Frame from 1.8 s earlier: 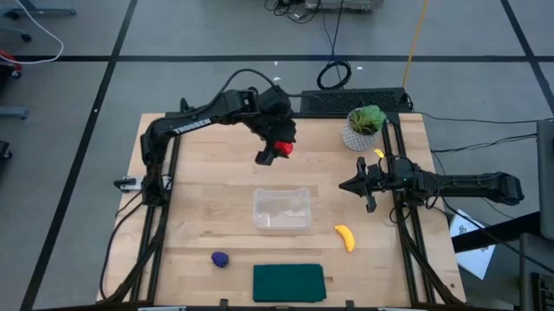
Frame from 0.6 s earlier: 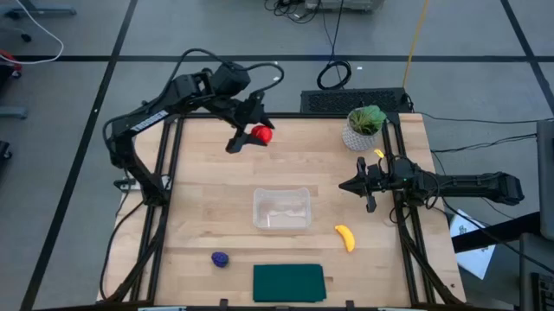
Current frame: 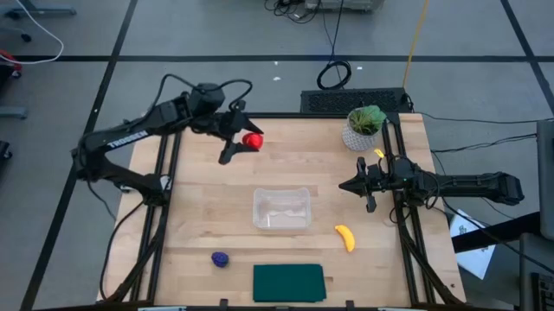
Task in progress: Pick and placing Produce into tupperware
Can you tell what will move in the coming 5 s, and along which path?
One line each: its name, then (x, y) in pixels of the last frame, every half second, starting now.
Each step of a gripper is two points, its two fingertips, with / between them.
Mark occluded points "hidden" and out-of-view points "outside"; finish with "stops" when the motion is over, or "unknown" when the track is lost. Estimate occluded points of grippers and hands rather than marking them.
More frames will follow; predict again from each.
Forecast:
red toy strawberry: (253, 141) (257, 158) (255, 167) (257, 173) (259, 175) (262, 177) (268, 180) (272, 182) stops
robot's left gripper: (263, 134)/(259, 150) (270, 155)/(265, 171) (265, 159)/(260, 176) (266, 169)/(261, 185) (267, 165)/(265, 180) (269, 170)/(267, 185) (278, 179)/(276, 195) (280, 173)/(279, 189) (285, 179)/(285, 193) (285, 180)/(285, 194) (283, 175)/(283, 189)

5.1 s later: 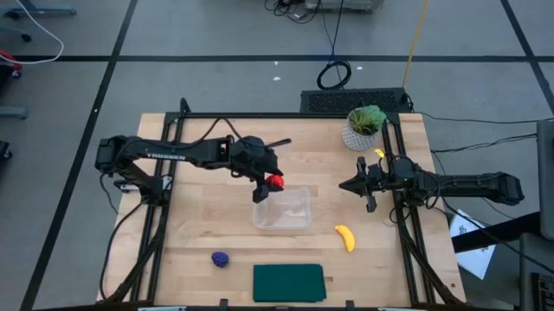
red toy strawberry: (274, 182) (271, 184) (273, 192) (273, 199) (275, 205) stops
robot's left gripper: (283, 175)/(283, 189) (277, 179)/(277, 192) (282, 185)/(282, 199) (282, 196)/(281, 210) stops

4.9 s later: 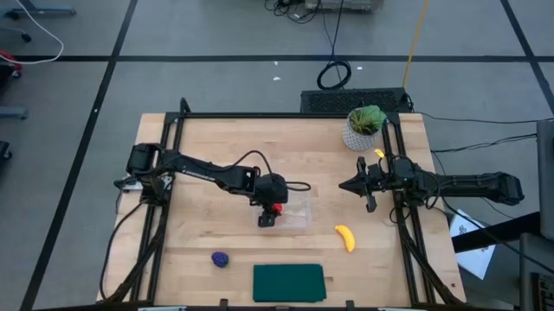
robot's left gripper: (282, 200)/(281, 214) (282, 202)/(281, 215) (281, 202)/(280, 215) (280, 203)/(279, 216) (281, 204)/(280, 217) (282, 200)/(280, 216) (275, 188)/(273, 202) (264, 190)/(264, 193) (258, 185)/(258, 185) (249, 176)/(249, 176) (243, 170)/(243, 170)

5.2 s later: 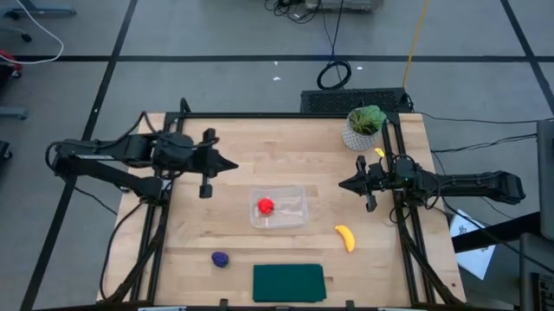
robot's left gripper: (238, 166)/(238, 166) (228, 165)/(228, 165) (226, 167)/(226, 167) (227, 175)/(227, 175) (228, 181)/(228, 181) stops
robot's right gripper: (339, 185)/(339, 185) (339, 185)/(339, 185) (338, 186)/(338, 186) (338, 186)/(338, 186) (338, 186)/(338, 186) (339, 184)/(339, 184) (341, 187)/(339, 178) (344, 195)/(340, 184) (341, 198)/(339, 192) (338, 195)/(338, 195) (339, 197)/(339, 197)

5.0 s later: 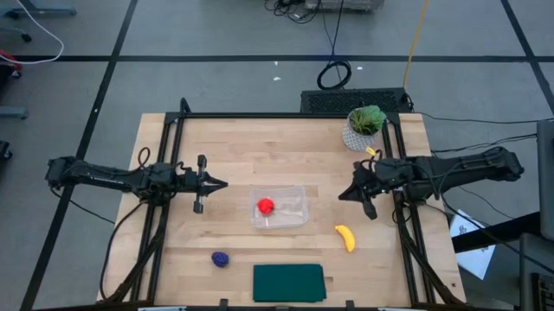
robot's right gripper: (339, 198)/(339, 198) (342, 198)/(342, 198) (347, 204)/(347, 204) (349, 209)/(349, 209) (352, 216)/(352, 216) (352, 225)/(352, 225) (351, 231)/(351, 231) (353, 230)/(353, 230) (347, 234)/(347, 234) (340, 237)/(340, 237) (340, 237)/(340, 237)

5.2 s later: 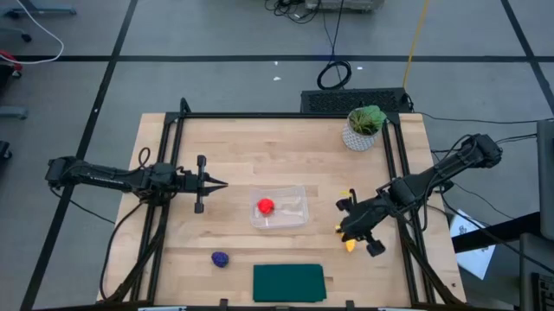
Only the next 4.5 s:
robot's right gripper: (343, 241)/(343, 241) (346, 230)/(346, 230) (349, 227)/(349, 227) (350, 231)/(350, 231) (350, 234)/(350, 234) (348, 233)/(349, 233) (343, 236)/(349, 233) stops

